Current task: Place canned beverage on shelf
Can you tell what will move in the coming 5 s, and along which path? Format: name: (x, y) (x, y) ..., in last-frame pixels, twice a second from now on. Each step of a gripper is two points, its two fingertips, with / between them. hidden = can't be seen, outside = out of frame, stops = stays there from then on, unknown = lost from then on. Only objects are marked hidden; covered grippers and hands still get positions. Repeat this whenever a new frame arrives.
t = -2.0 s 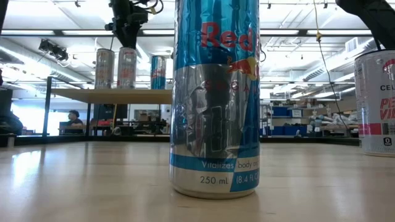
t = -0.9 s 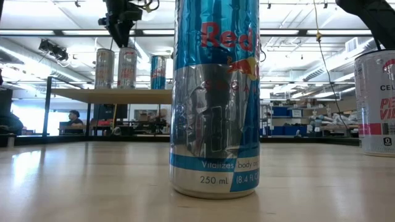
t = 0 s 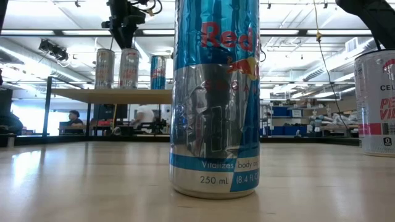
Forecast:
blue and silver Red Bull can: (215, 95) (215, 95) (215, 95) (215, 95) (215, 95) (215, 95) (215, 95) (215, 95) (215, 95) (219, 95) (227, 95)
robot's left gripper: (124, 51)/(129, 50) (127, 51)/(132, 50) (124, 47)/(129, 47) (120, 33)/(124, 32) (116, 8)/(120, 4) outside outside outside outside outside (84, 18)/(77, 7)
robot's right gripper: (190, 21)/(197, 38) (190, 21)/(197, 38) (192, 23)/(199, 39) (205, 25)/(209, 43) (214, 11)/(213, 33) outside/(215, 27) outside outside outside outside/(210, 3) outside/(218, 9)

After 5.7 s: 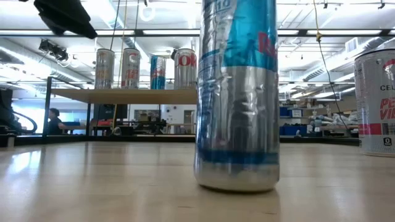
blue and silver Red Bull can: (238, 94) (235, 94) (235, 94) (236, 94) (233, 94) (179, 58) (166, 37) (153, 16) (155, 18) (161, 26) (162, 29)
robot's left gripper: (94, 35)/(87, 21) (98, 35)/(91, 20) (99, 33)/(92, 17) (99, 32)/(93, 16) (99, 32)/(93, 16) (99, 32)/(93, 16) (99, 32)/(93, 16) (99, 32)/(93, 16) (103, 34)/(99, 19) (130, 52)/(132, 43) (135, 62)/(139, 56)
robot's right gripper: outside/(234, 19) outside/(225, 14) outside/(226, 46) outside/(218, 39) outside/(221, 39) outside/(187, 28) outside outside outside outside/(170, 10) (168, 2)/(172, 12)

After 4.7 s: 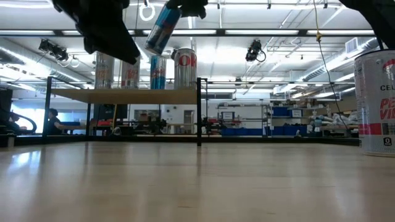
blue and silver Red Bull can: (163, 29) (162, 29) (161, 44) (159, 52) (159, 53) (159, 53) (160, 62) (159, 65) (157, 65) (154, 67) (159, 61)
robot's left gripper: (134, 61)/(137, 54) (127, 56)/(130, 50) (120, 46)/(121, 40) (131, 49)/(134, 47) (137, 60)/(140, 58) (141, 63)/(143, 62) (145, 72)/(146, 71) (146, 76)/(148, 75) (147, 76)/(148, 75) (146, 77)/(147, 76) (145, 74)/(146, 73)
robot's right gripper: (167, 3)/(171, 13) (166, 4)/(170, 13) (164, 19)/(169, 28) (160, 28)/(165, 36) (161, 28)/(165, 36) (162, 28)/(165, 36) (161, 37)/(165, 44) (158, 42)/(162, 48) (154, 38)/(159, 45) (152, 41)/(158, 48) (157, 34)/(161, 44)

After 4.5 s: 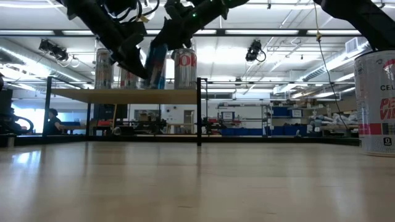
robot's left gripper: (146, 77)/(147, 76) (145, 74)/(146, 73) (148, 71)/(149, 71) (144, 71)/(144, 71) (132, 54)/(132, 54) (127, 58)/(127, 58) (127, 58)/(127, 58) (125, 60)/(125, 60) (124, 61)/(124, 61) (119, 65)/(120, 64) (119, 65)/(120, 64)
robot's right gripper: (152, 41)/(158, 48) (157, 34)/(161, 44) (155, 38)/(159, 48) (151, 43)/(156, 51) (145, 39)/(155, 46) (145, 48)/(156, 55) (145, 48)/(156, 55) (144, 49)/(156, 57) (147, 33)/(159, 42) (164, 2)/(171, 17) outside/(165, 6)

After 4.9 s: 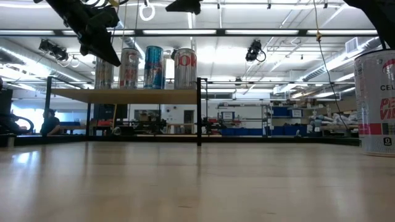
robot's left gripper: (119, 65)/(120, 64) (119, 65)/(120, 64) (119, 65)/(119, 65) (129, 48)/(129, 46) (131, 25)/(126, 12) outside outside outside outside outside outside
robot's right gripper: outside/(166, 7) (171, 4)/(176, 12) outside/(221, 18) outside outside outside outside outside/(369, 15) (380, 20)/(394, 34) (378, 49)/(394, 56) (375, 72)/(393, 76)

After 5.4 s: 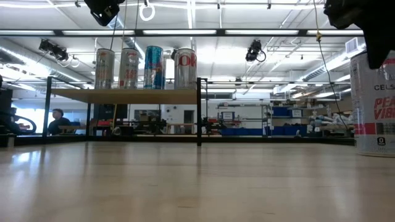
white Celsius peach can: (376, 103) (341, 91) (293, 94) (253, 83) (212, 73) (174, 55) (154, 35) (148, 31) (148, 30) (144, 30) (123, 23)
robot's left gripper: outside (118, 18)/(105, 0) (121, 17)/outside (121, 17)/(109, 0) (120, 23)/(108, 5) (131, 39)/(120, 22) (139, 29)/(132, 7) (147, 41)/(142, 22) (152, 45)/(148, 28) (152, 43)/(149, 31) (136, 36)/(131, 22)
robot's right gripper: (377, 71)/(391, 75) (341, 54)/(356, 67) (296, 58)/(307, 71) (248, 40)/(256, 53) (228, 47)/(235, 58) (181, 23)/(192, 40) (165, 5)/(175, 24) (164, 5)/(175, 24) outside/(172, 18) outside/(173, 21) outside

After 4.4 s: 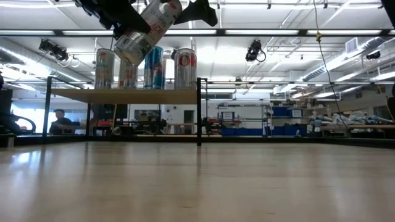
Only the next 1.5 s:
white Celsius peach can: (148, 31) (127, 25) (106, 18) (90, 14)
robot's left gripper: (152, 44)/(149, 31) (140, 39)/(136, 25) (103, 24)/(97, 5) (103, 29)/(102, 16)
robot's right gripper: outside/(172, 20) outside/(170, 10) outside outside

